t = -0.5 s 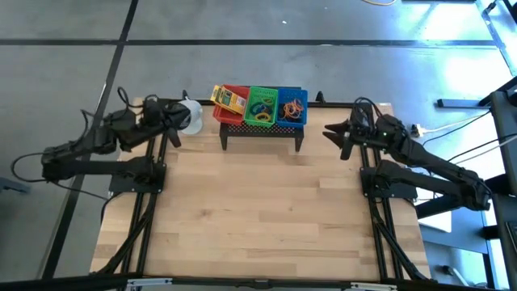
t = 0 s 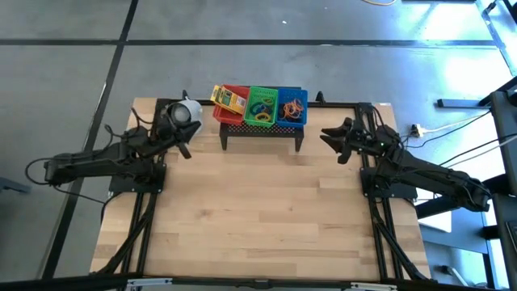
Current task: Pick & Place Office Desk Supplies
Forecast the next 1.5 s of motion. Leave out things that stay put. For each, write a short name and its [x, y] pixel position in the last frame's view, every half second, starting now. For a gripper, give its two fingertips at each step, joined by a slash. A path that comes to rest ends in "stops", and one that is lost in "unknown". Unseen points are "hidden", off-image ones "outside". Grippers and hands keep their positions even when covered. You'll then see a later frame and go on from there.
robot's left gripper: [201, 122]/[201, 123] [205, 131]/[206, 132] [207, 136]/[207, 137] [206, 141]/[207, 142]
robot's right gripper: [320, 135]/[321, 130] [319, 142]/[319, 136] [317, 148]/[318, 142] [316, 150]/[317, 145]

